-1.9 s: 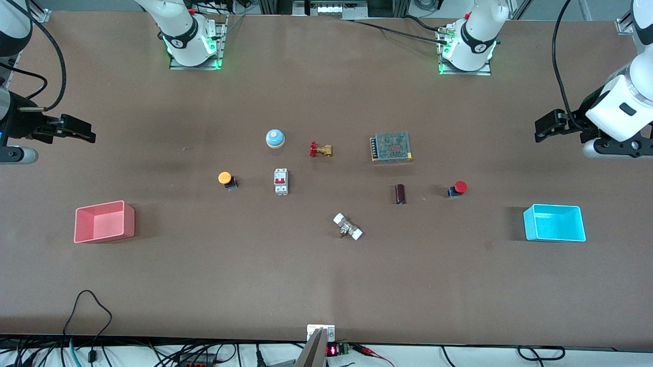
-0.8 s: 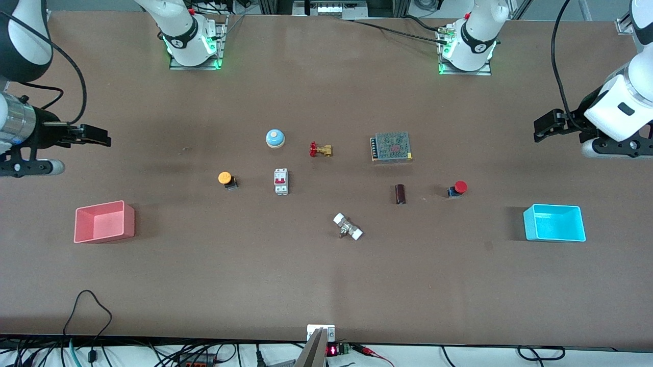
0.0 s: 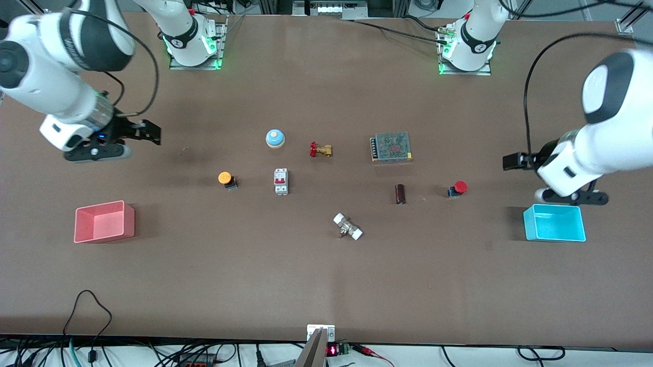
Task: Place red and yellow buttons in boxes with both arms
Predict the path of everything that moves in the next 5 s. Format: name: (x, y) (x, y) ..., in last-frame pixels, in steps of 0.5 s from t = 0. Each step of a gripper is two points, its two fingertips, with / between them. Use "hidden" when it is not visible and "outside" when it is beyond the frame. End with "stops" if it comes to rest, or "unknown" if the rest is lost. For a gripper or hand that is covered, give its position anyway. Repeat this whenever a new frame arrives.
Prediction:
yellow push button: (228, 180) (228, 180) (228, 180) (228, 180) (228, 180) (228, 180) (228, 180) (227, 180) (214, 182) (165, 190) (102, 199)
red push button: (457, 189) (457, 189) hidden hidden hidden hidden hidden hidden hidden hidden (551, 218)
robot's left gripper: (504, 168)/(540, 170) (457, 196)/(487, 195) (449, 192)/(476, 191) (444, 190)/(466, 189) (453, 195)/(465, 195) (517, 208)/(531, 209) (566, 217)/(581, 218) (553, 221)/(567, 221) (544, 219)/(557, 220) (539, 220)/(568, 222) (561, 210)/(597, 213)
robot's right gripper: (128, 147)/(161, 144) (182, 168)/(212, 164) (198, 178)/(227, 174) (205, 182)/(233, 177) (209, 186)/(236, 181) (214, 185)/(240, 180) (221, 185)/(239, 181) (224, 185)/(236, 182) (216, 189)/(228, 187) (161, 195)/(175, 192) (98, 202)/(113, 198)

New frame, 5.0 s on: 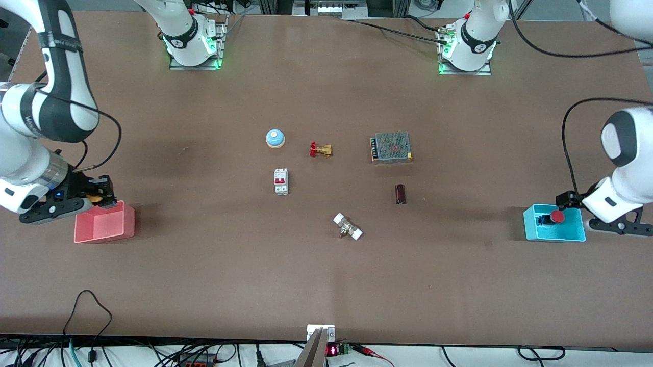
yellow push button: (99, 200) (90, 213) (86, 220) (90, 222) (93, 222) (97, 222) (100, 221) stops
robot's left gripper: (560, 208)/(597, 212) (546, 161)/(588, 164) (535, 151)/(574, 155) stops
robot's right gripper: (97, 203)/(111, 199) (88, 216)/(102, 212) (86, 223)/(100, 219) (89, 225)/(102, 221) (94, 224)/(106, 221) (97, 224)/(110, 221) (100, 224)/(112, 221) (94, 224)/(116, 219) (82, 221)/(111, 212) (52, 176)/(90, 168) (60, 133)/(100, 129)

